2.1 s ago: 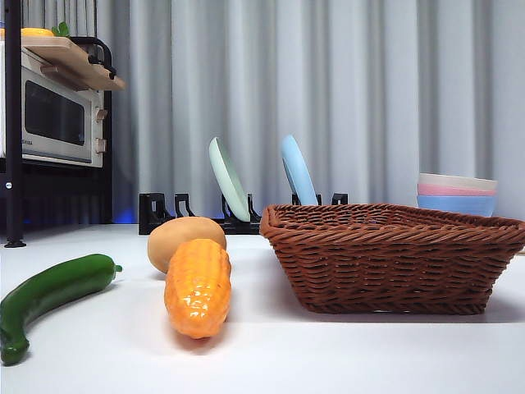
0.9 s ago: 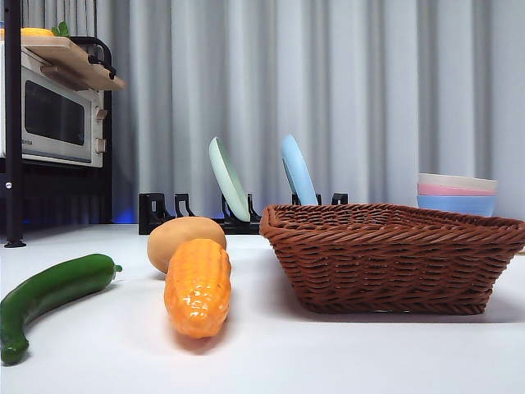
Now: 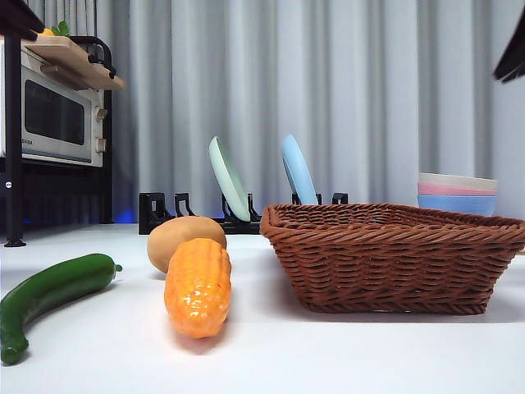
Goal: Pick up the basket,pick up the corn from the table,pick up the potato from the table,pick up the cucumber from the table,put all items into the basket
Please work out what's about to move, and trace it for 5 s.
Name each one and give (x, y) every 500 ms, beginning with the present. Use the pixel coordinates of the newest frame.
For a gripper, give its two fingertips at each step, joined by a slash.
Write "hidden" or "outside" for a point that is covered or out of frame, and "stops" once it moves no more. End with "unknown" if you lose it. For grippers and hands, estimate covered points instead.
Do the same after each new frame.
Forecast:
brown wicker basket: (394, 258) (394, 258) (394, 258) (398, 237) (410, 184) (417, 130) (415, 124) (396, 145) (374, 158) (369, 152) (369, 153)
tan potato: (187, 245) (187, 245) (187, 245) (187, 245) (187, 245) (187, 245) (184, 190) (231, 74) (321, 74) (333, 131) (334, 137)
left gripper: (36, 38)/(43, 30) (30, 63)/(72, 8) (35, 69)/(79, 13) (54, 96)/(103, 48) (107, 147)/(163, 116) (151, 217)/(212, 211) (160, 187)/(215, 191) (201, 73)/(261, 66) (284, 80)/(359, 61) (297, 128)/(376, 118) outside
right gripper: (495, 76)/(502, 81) (450, 110)/(511, 140) (426, 187)/(487, 208) (422, 203)/(467, 209) (439, 142)/(458, 144) (454, 82)/(468, 84) (453, 78)/(466, 80) (429, 104)/(441, 106) (400, 120)/(413, 121) (395, 117)/(407, 118) (395, 117)/(407, 118)

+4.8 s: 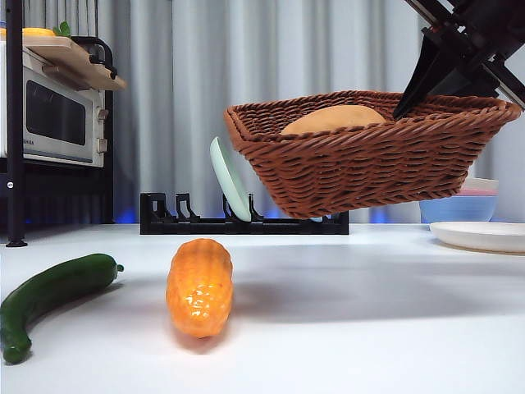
brown wicker basket: (369, 153) (369, 153) (365, 148) (366, 148) (361, 149) (341, 149) (335, 152) (333, 139) (391, 137) (395, 141) (385, 142)
tan potato: (334, 137) (334, 137) (331, 135) (332, 136) (327, 136) (307, 134) (304, 136) (307, 134) (365, 137) (367, 140) (357, 138)
green cucumber: (52, 297) (52, 297) (52, 293) (52, 187) hidden (262, 85) hidden hidden hidden hidden hidden
orange-yellow corn cob: (199, 288) (199, 288) (199, 288) (199, 288) (199, 288) (199, 288) (199, 288) (199, 288) (199, 288) (192, 260) (180, 132)
left gripper: outside (26, 134)/(113, 142) (22, 262)/(106, 258) (34, 179)/(87, 185) outside (249, 93)/(277, 86) (235, 112)/(290, 82) (110, 3)/(152, 2) (128, 192)/(217, 184) (166, 265)/(245, 273) (186, 133)/(248, 131)
right gripper: (395, 117)/(407, 118) (395, 117)/(407, 118) (392, 113)/(404, 114) (393, 114)/(405, 115) (388, 114)/(400, 114) (370, 111)/(382, 112) (362, 110)/(374, 111) (367, 103)/(379, 102) (429, 105)/(441, 104) (431, 110)/(443, 109) (421, 110)/(433, 109)

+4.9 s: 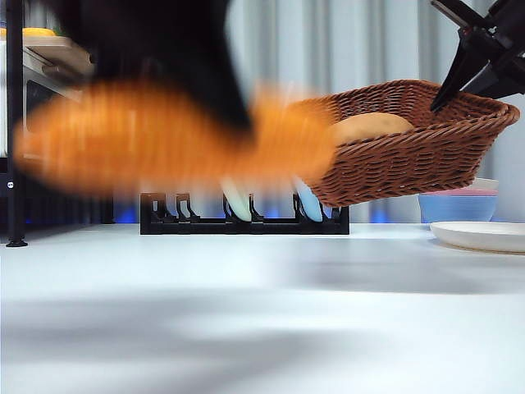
brown wicker basket: (395, 141) (346, 145) (299, 149) (293, 180) (284, 228) (280, 256) stops
tan potato: (367, 140) (316, 132) (267, 126) (266, 161) (261, 209) (258, 237) stops
orange-yellow corn cob: (176, 138) (197, 111) (218, 88) (228, 157) hidden hidden hidden hidden hidden hidden hidden
left gripper: (185, 138)/(248, 136) (192, 113)/(247, 112) (199, 90)/(247, 88) (181, 43)/(237, 22) outside outside outside (49, 15)/(57, 11) (41, 53)/(49, 47) (35, 70)/(43, 64) outside
right gripper: (431, 110)/(443, 109) (381, 108)/(394, 108) (333, 106)/(346, 107) (335, 137)/(347, 136) (328, 184)/(365, 191) (342, 158)/(391, 176) (394, 52)/(420, 68) (451, 16)/(455, 22) (491, 45)/(496, 52) (502, 57)/(508, 64) (502, 57)/(508, 64)

